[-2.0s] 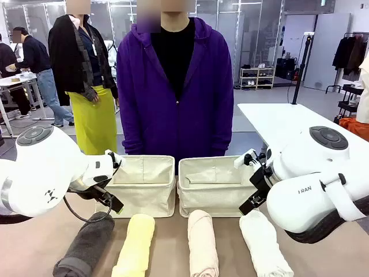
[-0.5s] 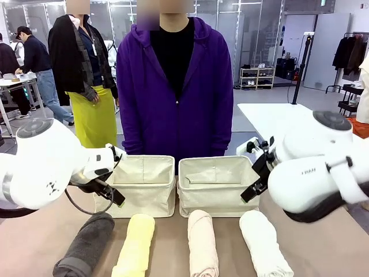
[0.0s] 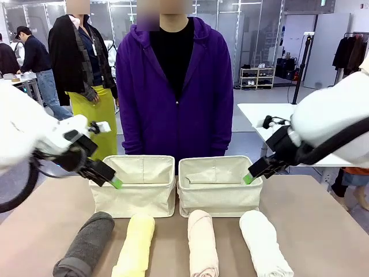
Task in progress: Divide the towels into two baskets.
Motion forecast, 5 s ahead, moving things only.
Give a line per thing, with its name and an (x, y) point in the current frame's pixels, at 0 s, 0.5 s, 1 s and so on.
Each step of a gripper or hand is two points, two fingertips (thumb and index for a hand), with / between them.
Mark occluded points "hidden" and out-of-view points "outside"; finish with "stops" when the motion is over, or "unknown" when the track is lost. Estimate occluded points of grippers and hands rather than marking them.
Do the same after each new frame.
hand on the left: outside outside outside outside outside (140, 133)/(140, 144) (138, 146)/(132, 162) (140, 148)/(135, 163) (137, 148)/(134, 164) (134, 149)/(132, 164) (133, 149)/(131, 165)
robot's left gripper: (119, 185)/(104, 183) (74, 161)/(74, 174) outside/(1, 167) outside outside outside outside outside (11, 165)/(6, 178) (44, 188)/(29, 193) (67, 212)/(50, 213)
robot's right gripper: (265, 176)/(247, 179) (279, 169)/(276, 153) outside outside outside stops

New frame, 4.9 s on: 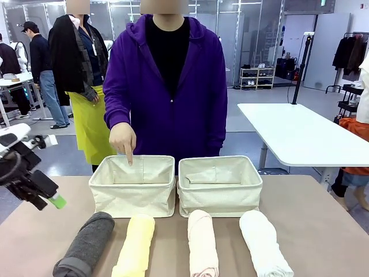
dark gray rolled towel: (85, 246) (85, 246) (85, 246) (88, 247) (90, 247) (89, 245) (86, 238) (83, 230) (90, 207) (106, 173) (118, 158)
hand on the left: (133, 149)/(130, 165) (134, 148)/(133, 164) (134, 150)/(132, 165) (134, 151)/(132, 167) (135, 151)/(133, 166) (136, 151)/(134, 166) (136, 151)/(135, 166) (136, 151)/(135, 166) stops
robot's left gripper: (63, 208)/(46, 209) (82, 226)/(63, 225) (94, 236)/(73, 234) (101, 245)/(81, 246) (101, 248)/(90, 250) (100, 246)/(91, 247) (100, 245)/(91, 246) (94, 241)/(88, 240) (100, 186)/(98, 178) (119, 164)/(120, 156) (122, 164)/(125, 155)

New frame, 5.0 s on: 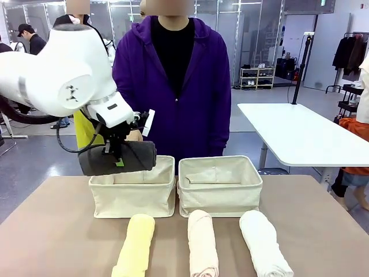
dark gray rolled towel: (118, 158) (129, 161) (130, 175) (134, 178) (138, 180) (142, 183) stops
hand on the left: (139, 149)/(138, 164) (145, 133)/(144, 145) outside outside outside outside outside outside outside outside outside
robot's left gripper: (122, 164)/(125, 155) (131, 166)/(134, 157) (129, 176)/(135, 160) (130, 177)/(137, 158) (131, 177)/(138, 159) (131, 177)/(137, 158) (117, 157)/(115, 146) (59, 136)/(63, 146) outside outside outside

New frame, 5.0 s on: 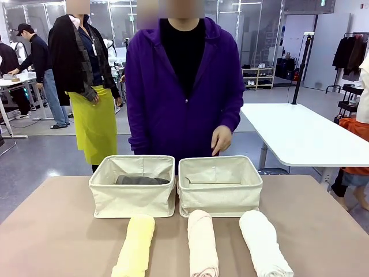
white rolled towel: (265, 246) (265, 246) (265, 246) (265, 246) (265, 246) (265, 246) (265, 246) (265, 246) (263, 247) (263, 247) (264, 237)
hand on the right: (212, 147)/(213, 155) (217, 148)/(220, 159) (221, 150)/(227, 164) (219, 150)/(227, 165) (215, 149)/(224, 163) (213, 149)/(221, 162) stops
robot's right gripper: outside outside outside outside/(368, 171) (328, 202)/(306, 188) (301, 206)/(274, 197) (280, 226)/(252, 221) (275, 241)/(247, 238) (266, 248)/(251, 247) (263, 246)/(252, 246) (261, 241)/(251, 243)

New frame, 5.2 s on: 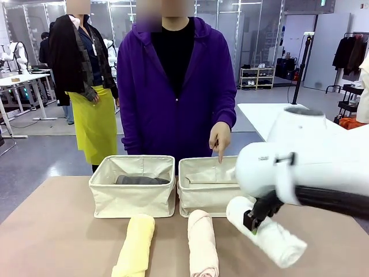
white rolled towel: (265, 231) (254, 182) (235, 163) (230, 164) (219, 166) (213, 172) (212, 182) stops
robot's right gripper: (261, 229)/(252, 234) (249, 174)/(247, 184) (234, 160)/(234, 170) (222, 158)/(224, 167) (216, 160)/(218, 167) (211, 163)/(215, 175) (210, 159)/(214, 174) (209, 158)/(214, 174) (209, 158)/(214, 174) (208, 157)/(212, 173) (233, 160)/(231, 171)

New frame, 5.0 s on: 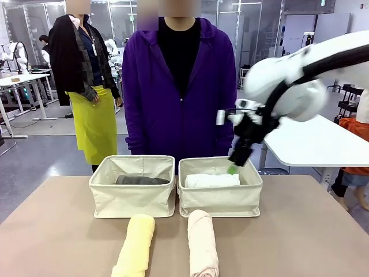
hand on the right: outside outside outside (215, 153)/(219, 160) (218, 148)/(226, 161) (218, 149)/(227, 164) (217, 149)/(226, 164) (212, 149)/(222, 165) stops
robot's right gripper: (233, 160)/(231, 171) (297, 190)/(302, 188) (366, 240)/outside outside outside outside (345, 230)/(337, 213) (265, 215)/(243, 199) (225, 245)/(197, 241) (226, 248)/(198, 246) (221, 246)/(194, 243)

